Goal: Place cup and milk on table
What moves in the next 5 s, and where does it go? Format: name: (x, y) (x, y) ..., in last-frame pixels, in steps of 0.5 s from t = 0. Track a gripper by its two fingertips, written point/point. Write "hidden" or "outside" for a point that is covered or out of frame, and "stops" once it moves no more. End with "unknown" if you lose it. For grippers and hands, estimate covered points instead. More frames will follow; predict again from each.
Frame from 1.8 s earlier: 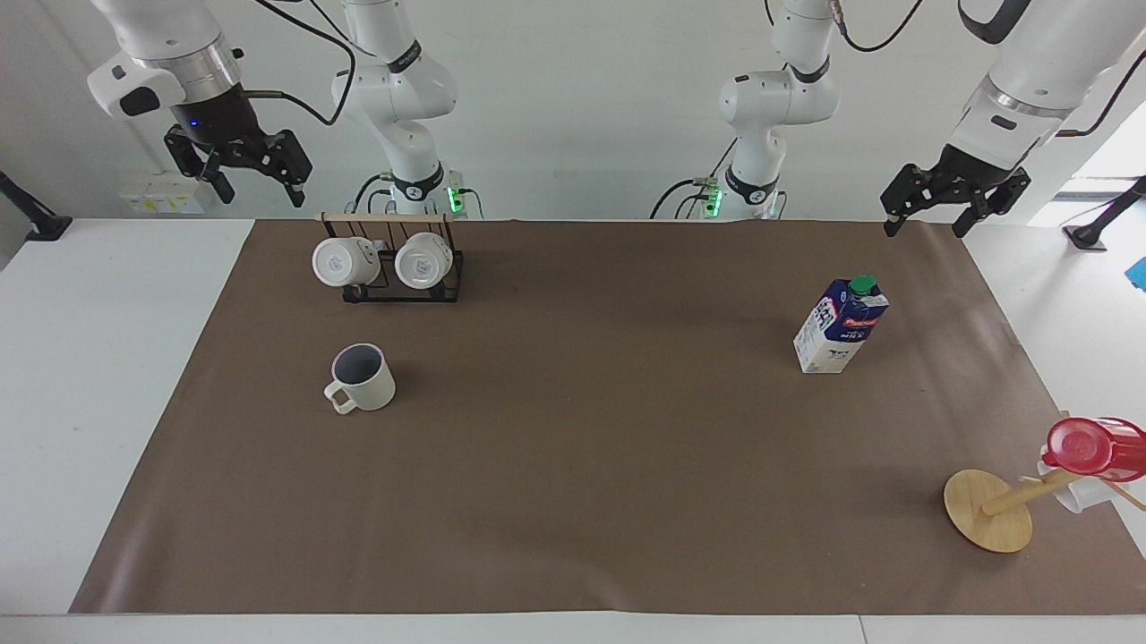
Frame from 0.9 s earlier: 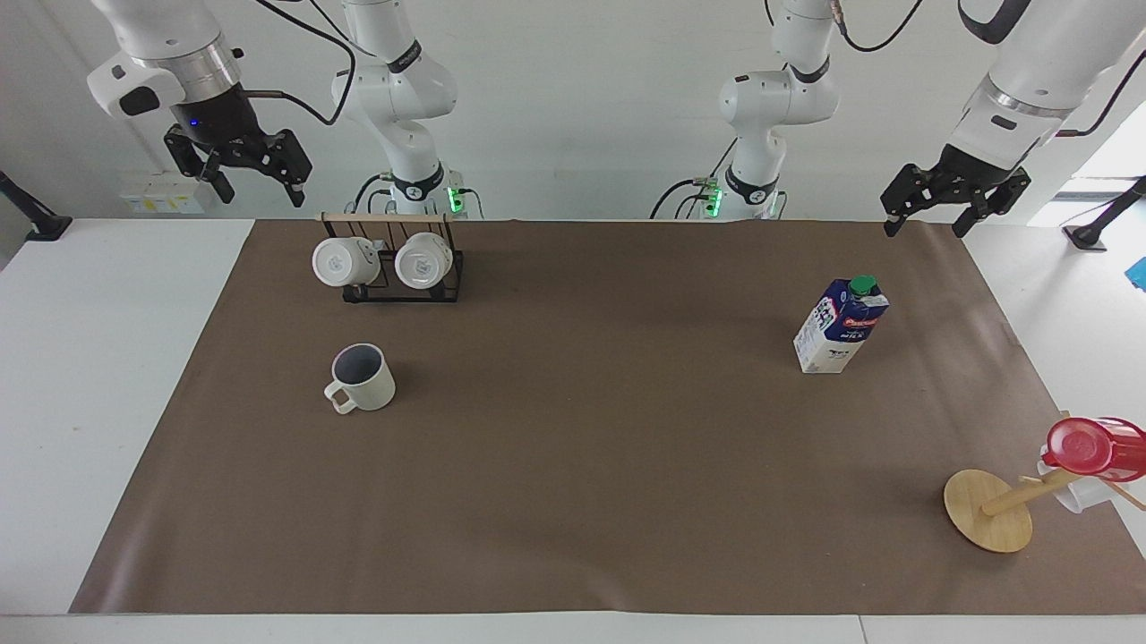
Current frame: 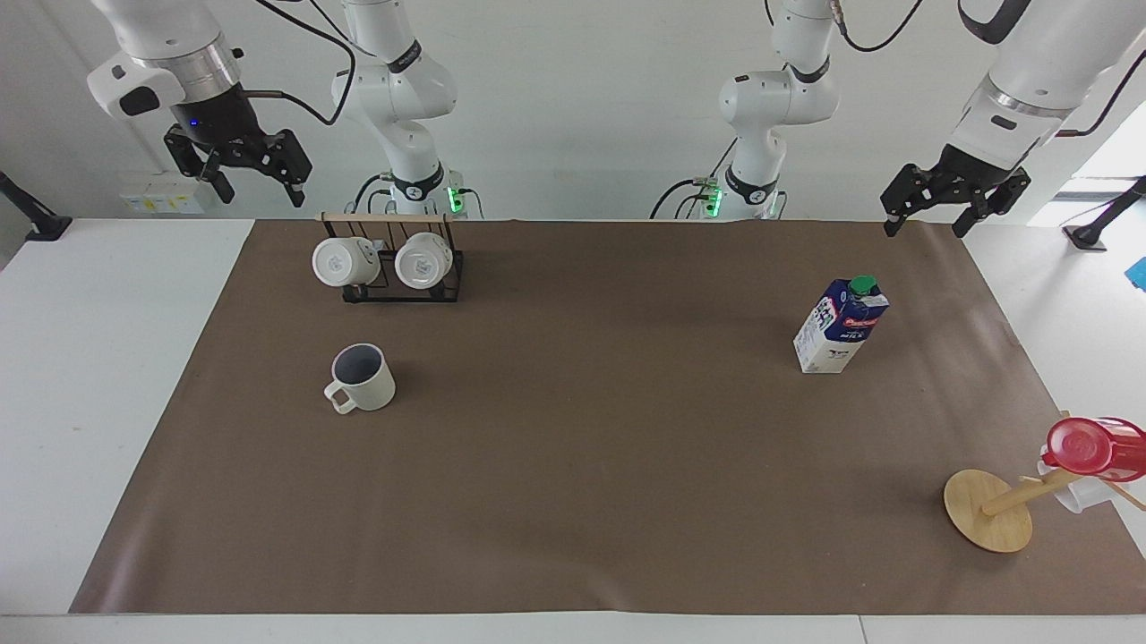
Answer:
robot's right gripper: (231, 199)/(297, 203) (231, 199)/(297, 203) (231, 199)/(297, 203) (233, 199)/(298, 203) (252, 228)/(315, 231) (307, 299)/(368, 299) (328, 354)/(386, 353) (354, 377)/(408, 374) (362, 388)/(413, 386) (363, 390)/(412, 387) (371, 395)/(380, 394)

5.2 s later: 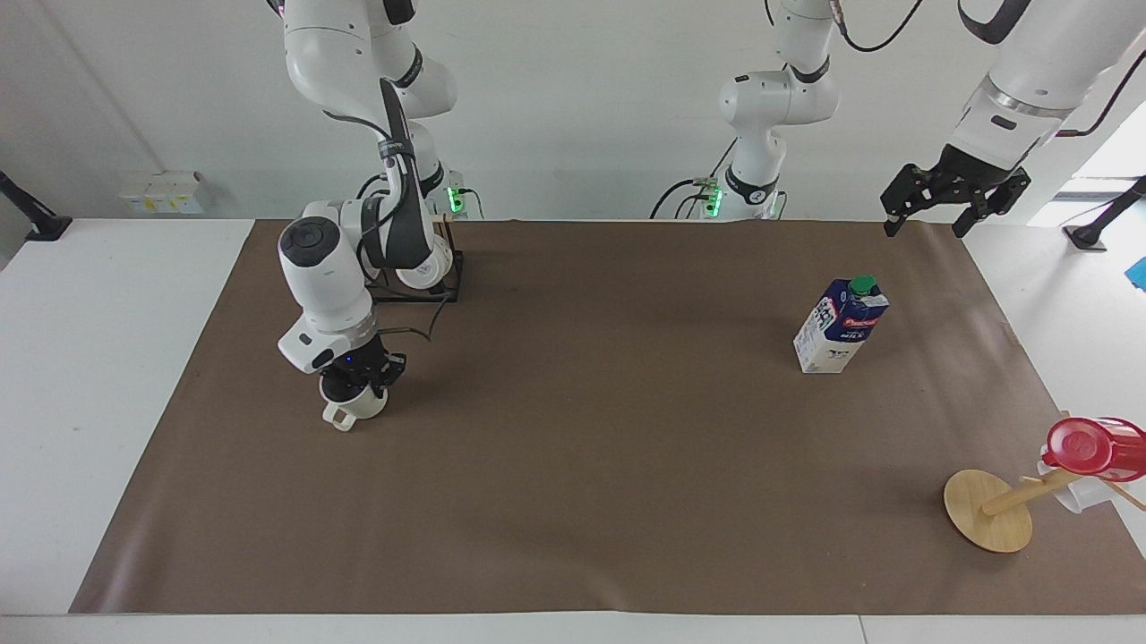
white mug with dark interior: (353, 394) (363, 402) (437, 377) (521, 343) (547, 338) (563, 343) stops
robot's left gripper: (893, 232)/(957, 232) (893, 232)/(957, 232) (893, 232)/(957, 232) (893, 233)/(957, 232) (889, 238)/(952, 237) (869, 260)/(929, 260) (854, 288)/(911, 287) (844, 298)/(899, 297) (838, 301)/(892, 301) (835, 310)/(888, 310) (835, 309)/(887, 310)
robot's right gripper: (374, 398)/(377, 398) (391, 397)/(394, 398) (487, 370)/(489, 371) (552, 344)/(555, 345) (575, 348)/(578, 349) (580, 351)/(582, 352) (581, 355)/(584, 356) (579, 355)/(585, 358) (564, 345)/(603, 360) (525, 301)/(578, 313) (464, 277)/(521, 285)

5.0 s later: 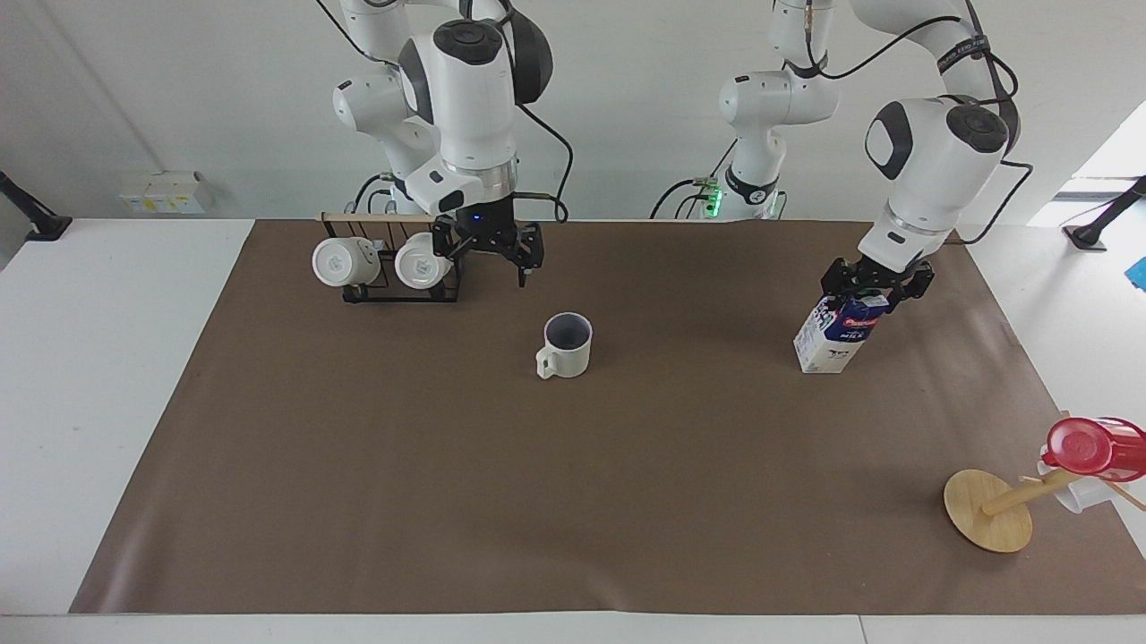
blue and white milk carton: (840, 326) (840, 326) (842, 327) (848, 326) (833, 317) (749, 308) (706, 306) (667, 325) (654, 332) stops
robot's left gripper: (835, 309)/(887, 310) (838, 311)/(880, 312) (842, 311)/(875, 312) (851, 309)/(880, 310) (841, 298)/(870, 297) (749, 285)/(776, 284) (682, 295)/(707, 293) (649, 316)/(674, 314) (649, 319)/(675, 316) (636, 316)/(687, 310) (638, 300)/(692, 294)
robot's right gripper: (461, 277)/(518, 284) (377, 274)/(437, 278) (307, 282)/(368, 285) (258, 280)/(320, 284) (229, 248)/(294, 254) (223, 189)/(290, 194) (234, 181)/(299, 185) (233, 182)/(299, 186) (234, 182)/(299, 187) (233, 193)/(299, 198) (236, 193)/(302, 198)

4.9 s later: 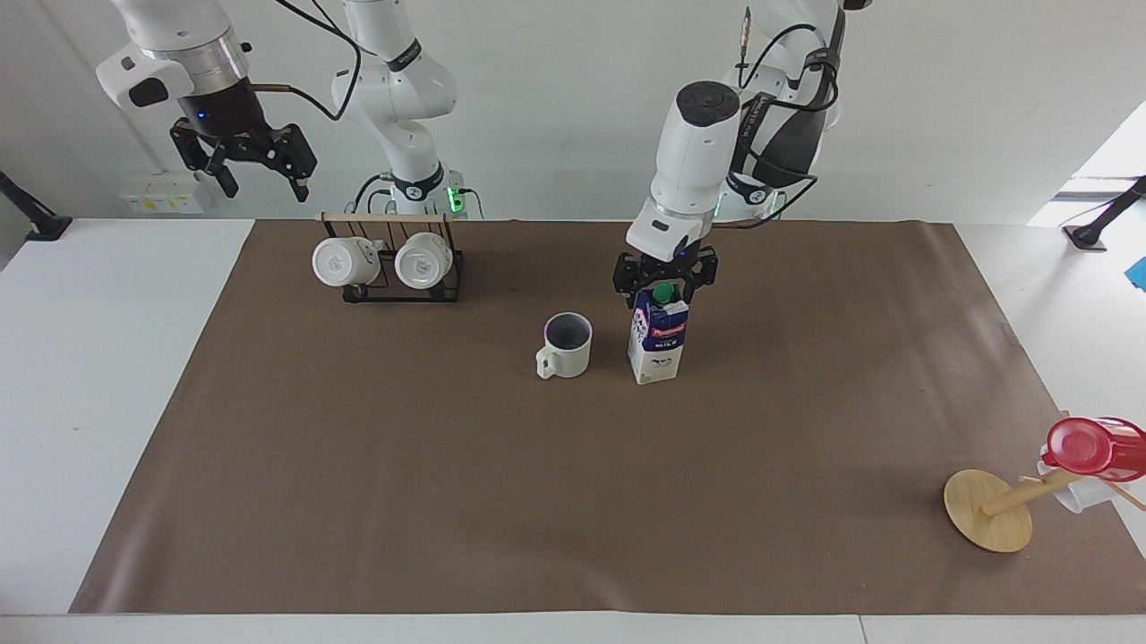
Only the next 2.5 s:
robot's left gripper: (634, 304)/(687, 299) (683, 287)/(740, 281) (810, 267)/(870, 260) (854, 252)/(915, 246) (866, 244)/(928, 240) (865, 240)/(928, 237)

